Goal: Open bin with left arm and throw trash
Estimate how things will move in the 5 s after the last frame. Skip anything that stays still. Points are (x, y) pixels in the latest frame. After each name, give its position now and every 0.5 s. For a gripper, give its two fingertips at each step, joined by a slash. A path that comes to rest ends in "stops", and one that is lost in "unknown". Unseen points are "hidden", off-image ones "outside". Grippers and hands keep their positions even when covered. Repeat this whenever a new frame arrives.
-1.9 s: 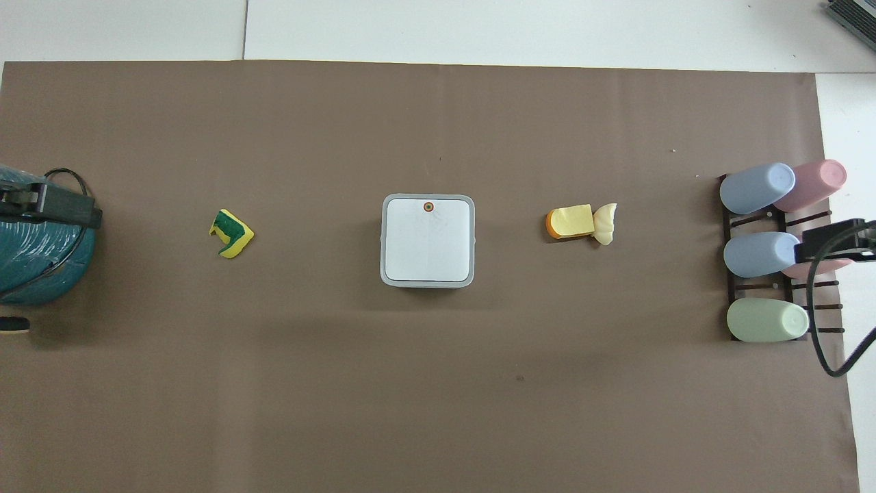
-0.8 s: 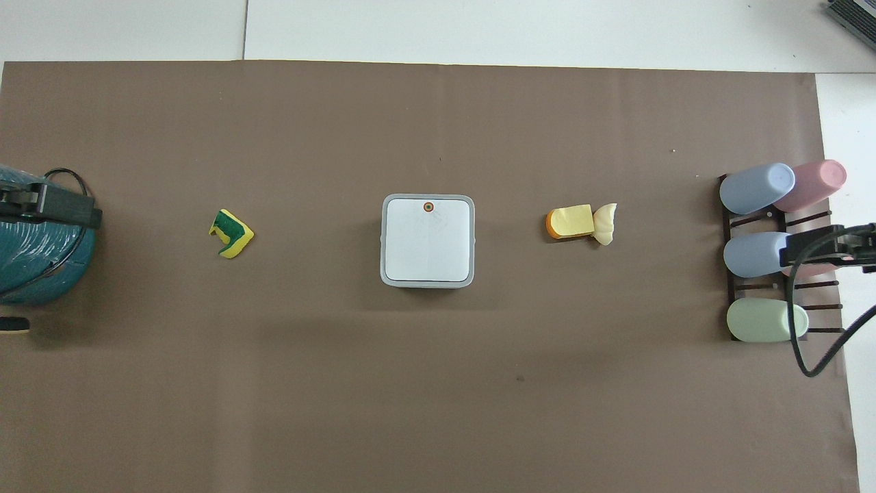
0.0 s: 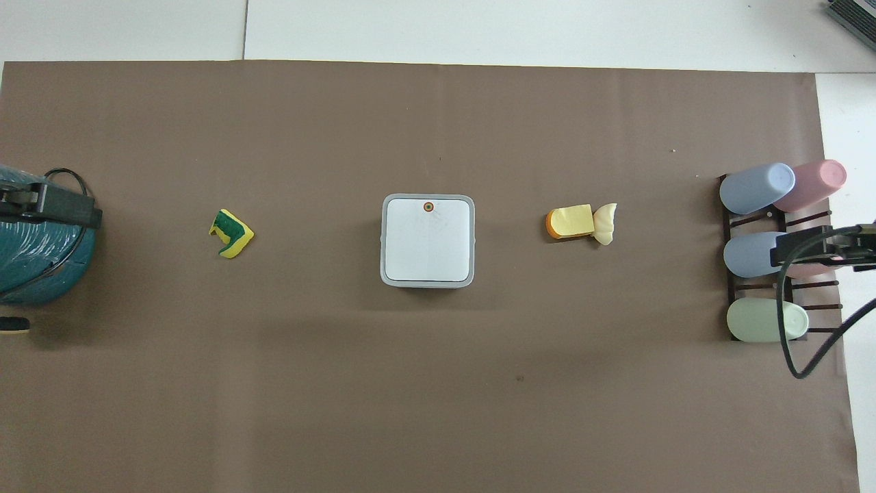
pale dumpling: (605, 223) (605, 223) (605, 223) (605, 223) (605, 223) (605, 223) (605, 223) (605, 223) (605, 223) (614, 222) (645, 211)
robot's left gripper: (91, 217)/(12, 213) (91, 217)/(12, 213) (91, 217)/(12, 213) (91, 217)/(12, 213) (91, 217)/(12, 213) (91, 217)/(12, 213) (92, 217)/(13, 213) (253, 201)/(182, 187) (398, 203)/(343, 189) (410, 197)/(399, 194) (427, 209)/(426, 208)
robot's right gripper: (851, 259)/(775, 255) (846, 262)/(770, 258) (781, 241)/(715, 238) (698, 231)/(642, 229) (667, 230)/(617, 228) (641, 212)/(594, 206) (643, 210)/(597, 202) (642, 218)/(598, 209) (635, 222)/(597, 215) (622, 213)/(616, 212) (663, 191)/(658, 191)

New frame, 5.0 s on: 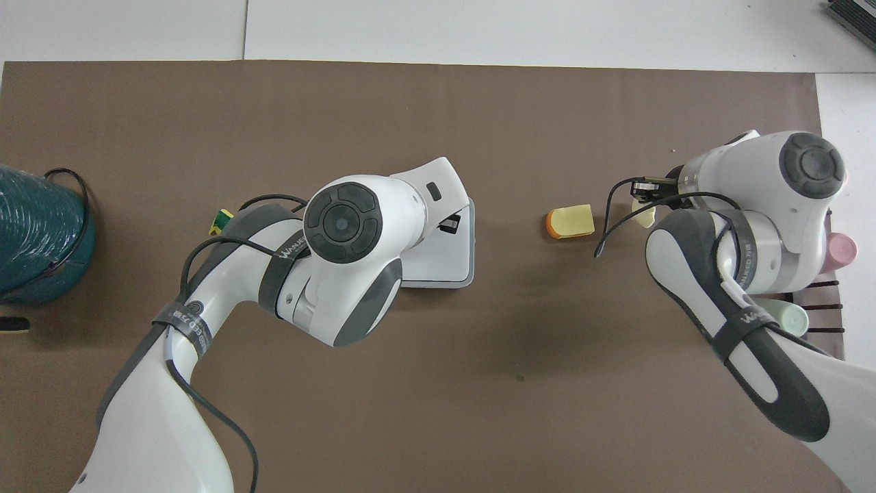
white bin lid: (428, 241) (428, 241) (428, 257) (428, 270) stops
pale dumpling: (643, 211) (712, 212) (698, 210) (639, 205) (468, 207) (410, 235) (405, 242) stops
robot's left gripper: (427, 209)/(426, 208) (427, 209)/(427, 209) (392, 221)/(392, 221) (284, 214)/(284, 214) (183, 199)/(179, 198) (109, 213)/(54, 199) (41, 226)/outside (53, 221)/outside stops
robot's right gripper: (661, 192)/(656, 191) (716, 199)/(711, 198) (709, 201)/(704, 199) (563, 176)/(560, 172) (450, 203)/(447, 199) (434, 219)/(427, 211) (454, 226)/(420, 188) (596, 181)/(549, 159) (616, 204)/(569, 207) (596, 213)/(551, 219) (581, 219)/(541, 226)

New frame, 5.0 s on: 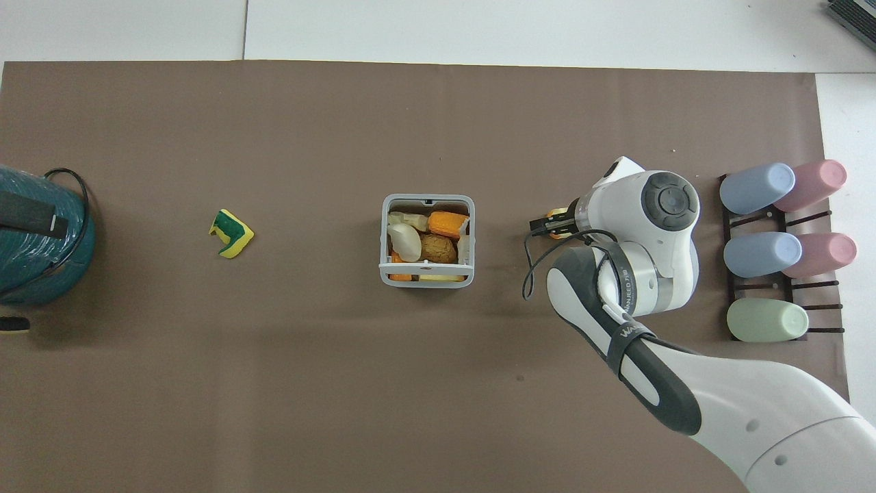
yellow bread piece with orange crust: (571, 222) (568, 222) (577, 219) (559, 216) (475, 221) (446, 242) (443, 242) stops
green and yellow sponge: (231, 233) (231, 233) (231, 233) (231, 233) (231, 233) (231, 233) (231, 231) (233, 219) (282, 199) (356, 205) hidden
robot's left gripper: (55, 227)/outside (55, 227)/outside (67, 224)/outside (142, 219)/(77, 215) (215, 227)/(163, 222) (242, 243)/(194, 237) (247, 243)/(214, 239) (232, 224)/(232, 224) (279, 204)/(278, 204) (351, 204)/(350, 203) (429, 224)/(410, 217)
robot's right gripper: (581, 220)/(540, 227) (563, 224)/(554, 225) (575, 218)/(568, 219) (550, 193)/(542, 192) (461, 210)/(453, 207) (457, 236)/(424, 222) (466, 232)/(417, 211) (477, 209)/(427, 189) (640, 155)/(582, 140) (785, 189)/(717, 178) (852, 243)/(774, 232)

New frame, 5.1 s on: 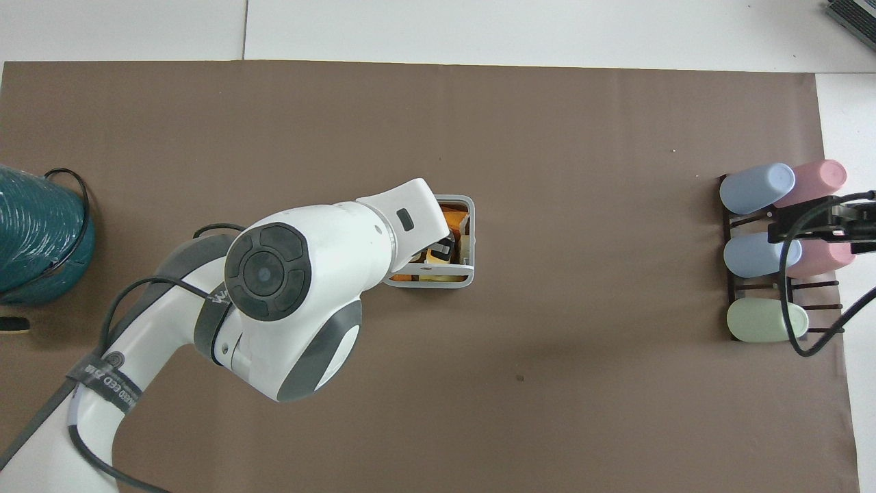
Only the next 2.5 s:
robot's left gripper: (435, 225)/(411, 217) (400, 247)/(346, 232) (274, 236)/(211, 233) (164, 215)/(92, 214) (101, 198)/(17, 195) (101, 213)/(19, 211)

